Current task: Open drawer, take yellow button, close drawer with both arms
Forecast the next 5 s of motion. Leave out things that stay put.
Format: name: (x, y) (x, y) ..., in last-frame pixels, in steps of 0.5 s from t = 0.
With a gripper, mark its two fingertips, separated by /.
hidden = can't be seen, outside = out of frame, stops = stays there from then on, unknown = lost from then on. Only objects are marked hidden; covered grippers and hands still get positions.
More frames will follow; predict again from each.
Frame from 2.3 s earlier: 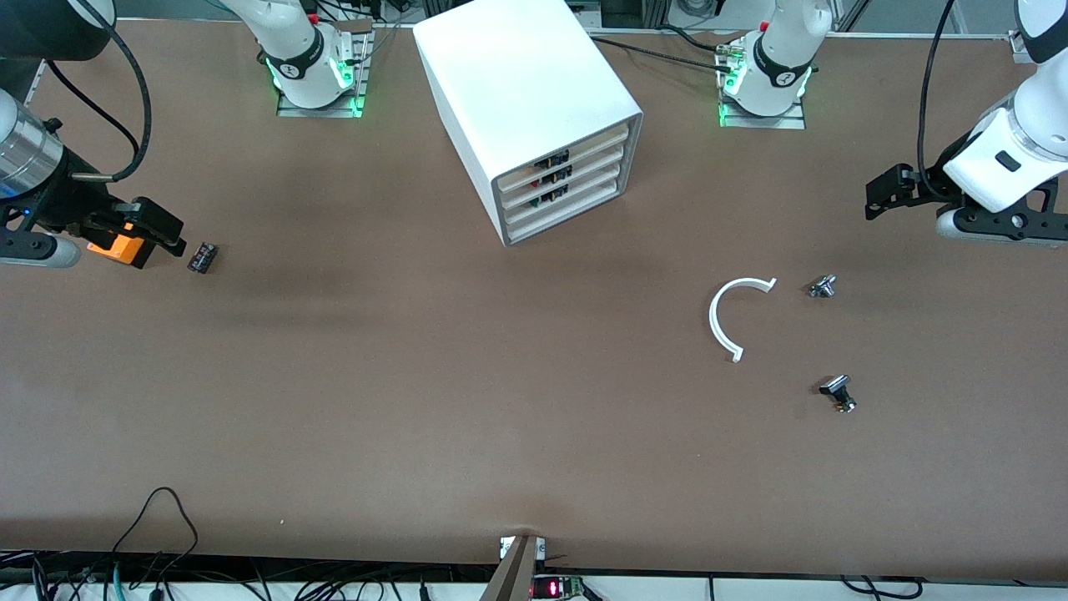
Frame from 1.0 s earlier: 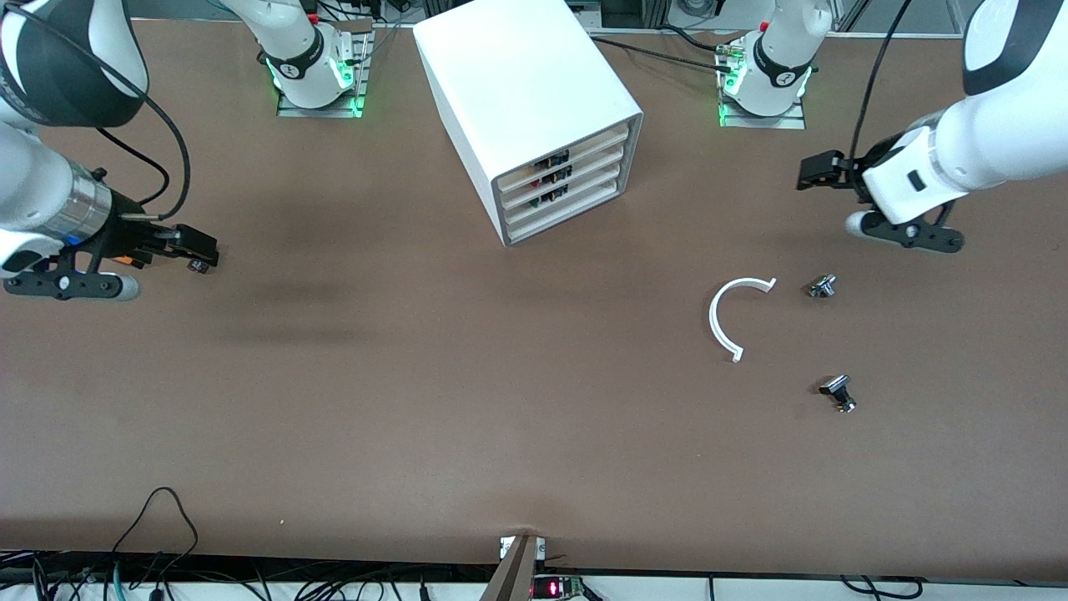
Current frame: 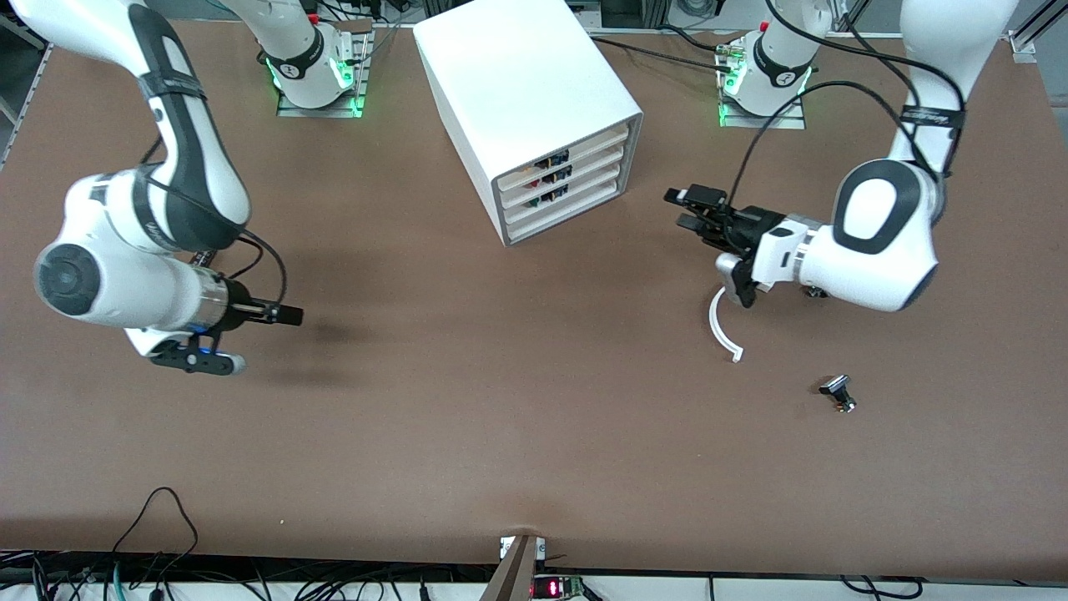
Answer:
white top drawer: (544, 114) (544, 114) (544, 114) (544, 114) (544, 114) (545, 115) (578, 169) (592, 195) stops
yellow push button: hidden hidden hidden hidden hidden hidden (585, 209) (599, 234) stops
robot's left gripper: (666, 194)/(677, 218) (612, 159)/(616, 176) (607, 152)/(610, 170) (583, 146)/(586, 163) (577, 140)/(578, 152) (577, 144)/(578, 147) (617, 194)/(617, 197) (630, 217)/(630, 222) (668, 218)/(677, 247) (718, 212)/(743, 242) (732, 202)/(769, 229)
robot's right gripper: (249, 310)/(297, 318) (308, 304)/(353, 322) (338, 304)/(380, 331) (364, 302)/(404, 334) (392, 301)/(430, 336) (423, 297)/(459, 335) (454, 292)/(486, 334) (517, 267)/(543, 311) (564, 232)/(594, 271) (575, 232)/(602, 272) (591, 219)/(617, 255)

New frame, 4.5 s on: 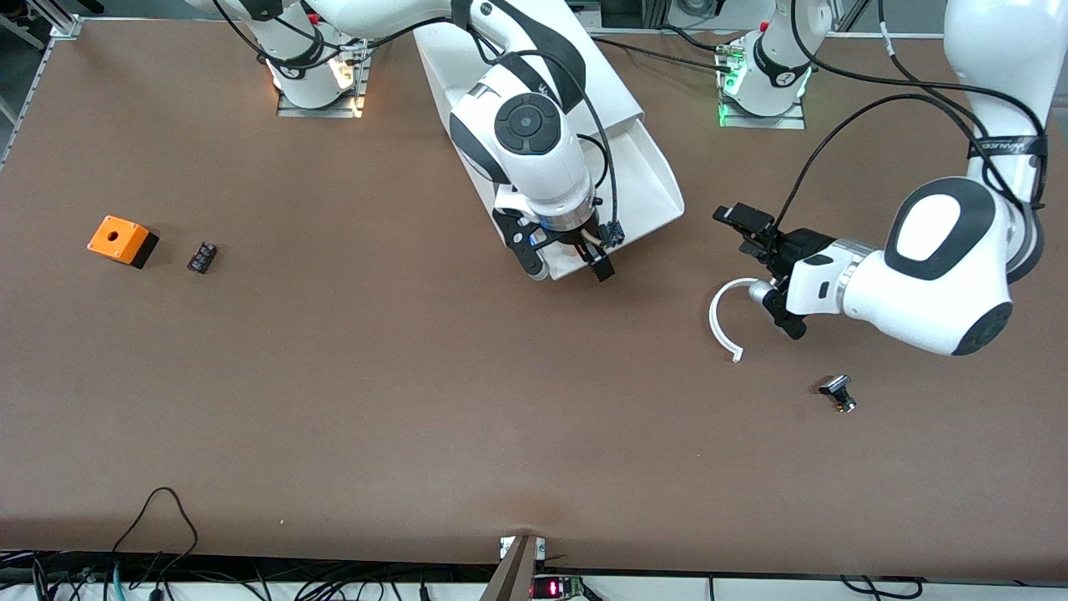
white top drawer: (592, 195) (592, 195) (592, 195) (592, 195) (592, 195) (592, 195) (588, 189) (580, 180) (568, 160) (555, 136) (546, 118)
yellow push button: (599, 234) (596, 236) (594, 237) (578, 234) (473, 271) (351, 317) (284, 341) (251, 352) stops
robot's left gripper: (717, 212)/(741, 242) (731, 202)/(768, 228) (757, 212)/(810, 238) (776, 235)/(834, 257) (743, 277)/(802, 286) (678, 293)/(729, 282) (626, 279)/(671, 261) (601, 256)/(645, 238) (578, 226)/(623, 212) (569, 203)/(615, 191) (561, 190)/(607, 178)
robot's right gripper: (575, 233)/(601, 273) (591, 219)/(616, 256) (601, 227)/(613, 244) (589, 222)/(602, 240) (505, 238)/(523, 253) (348, 296)/(371, 305) (250, 340)/(272, 342) (230, 353)/(250, 351) (234, 343)/(253, 342) (214, 351)/(258, 348) (185, 348)/(237, 343)

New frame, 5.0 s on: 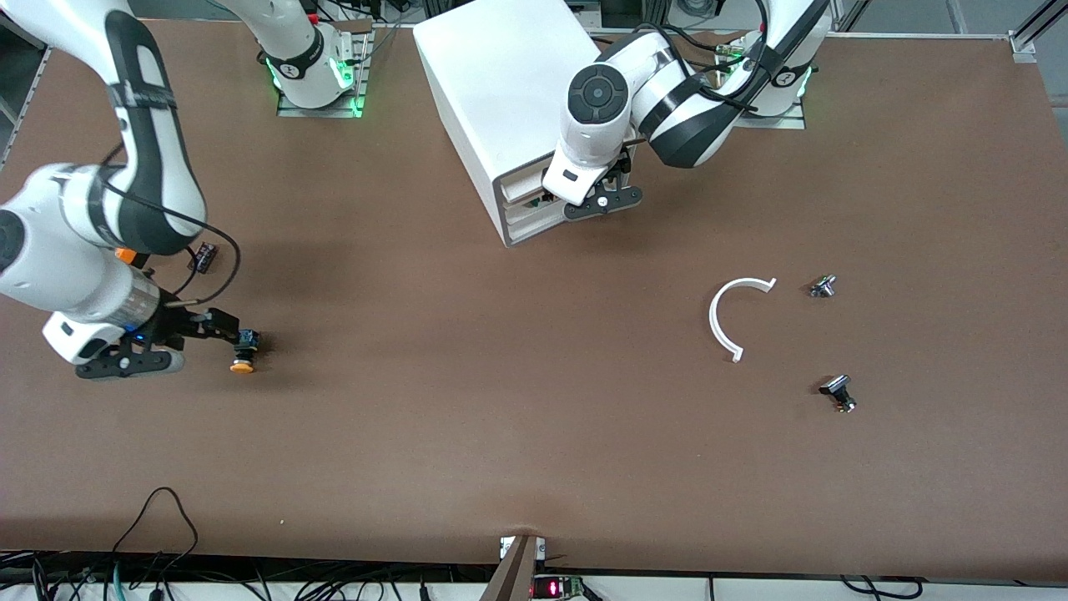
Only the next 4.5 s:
robot's left gripper: (561, 190)/(606, 178) (559, 187)/(605, 176) (556, 182)/(602, 172) (572, 186)/(620, 173) (661, 222)/(720, 212) (796, 220)/(865, 227) (877, 216)/(947, 223) stops
robot's right gripper: (182, 345)/(234, 340) (124, 300)/(183, 302) (74, 245)/(140, 248) (46, 198)/(117, 201) (36, 191)/(108, 194) (34, 189)/(107, 192) (35, 189)/(108, 193) (45, 189)/(116, 193) stops

